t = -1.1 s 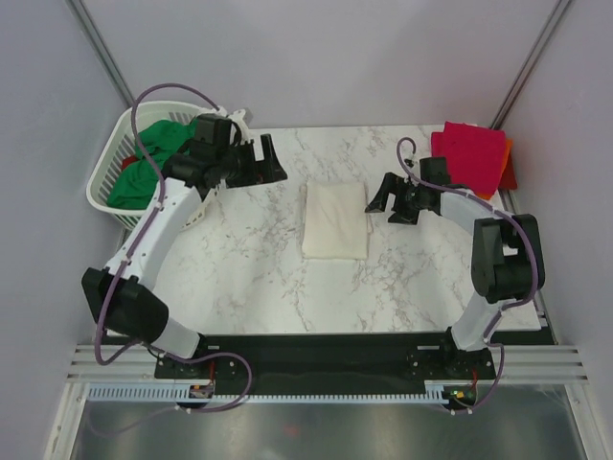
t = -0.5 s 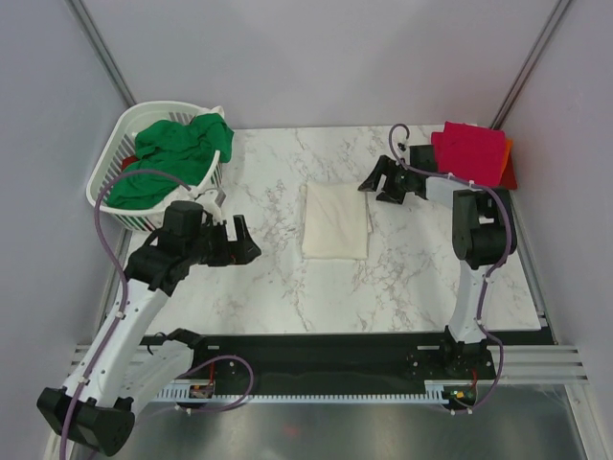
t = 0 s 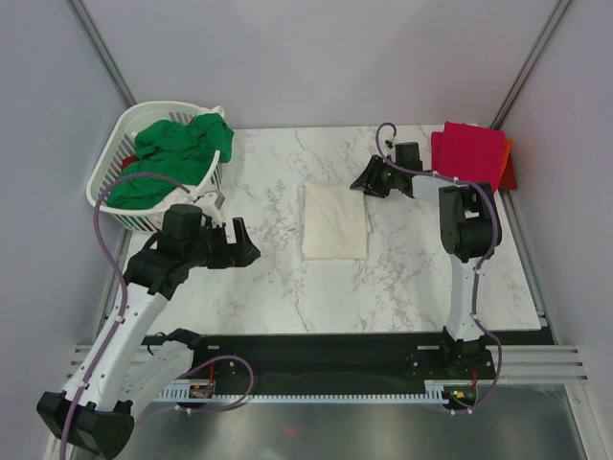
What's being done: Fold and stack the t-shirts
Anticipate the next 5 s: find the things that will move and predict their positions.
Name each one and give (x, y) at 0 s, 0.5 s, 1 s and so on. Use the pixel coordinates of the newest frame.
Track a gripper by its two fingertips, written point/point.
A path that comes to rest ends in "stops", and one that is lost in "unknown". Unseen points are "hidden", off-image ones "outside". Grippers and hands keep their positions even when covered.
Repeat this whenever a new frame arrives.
folded cream t-shirt: (335, 221) (334, 222) (389, 186) (430, 157) (466, 147) (464, 152) stops
robot's right gripper: (352, 188)/(361, 192) (357, 192)/(357, 192) (402, 145)/(402, 145) (444, 119)/(444, 119) (504, 117)/(504, 117) (504, 133)/(509, 136) (522, 105)/(548, 121) (493, 98)/(493, 98) (482, 145)/(482, 145) (479, 146)/(479, 146) (481, 153)/(481, 153)

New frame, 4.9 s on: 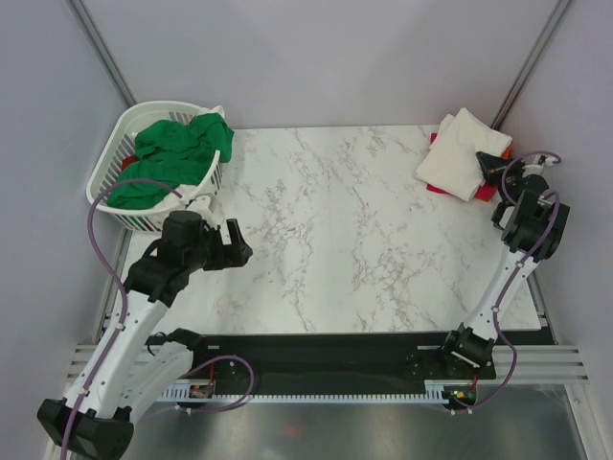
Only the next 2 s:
robot's right gripper: (480, 156)/(480, 156) (487, 147)/(484, 152) (549, 66)/(559, 77) (340, 193)/(369, 190) (340, 260)/(371, 251)

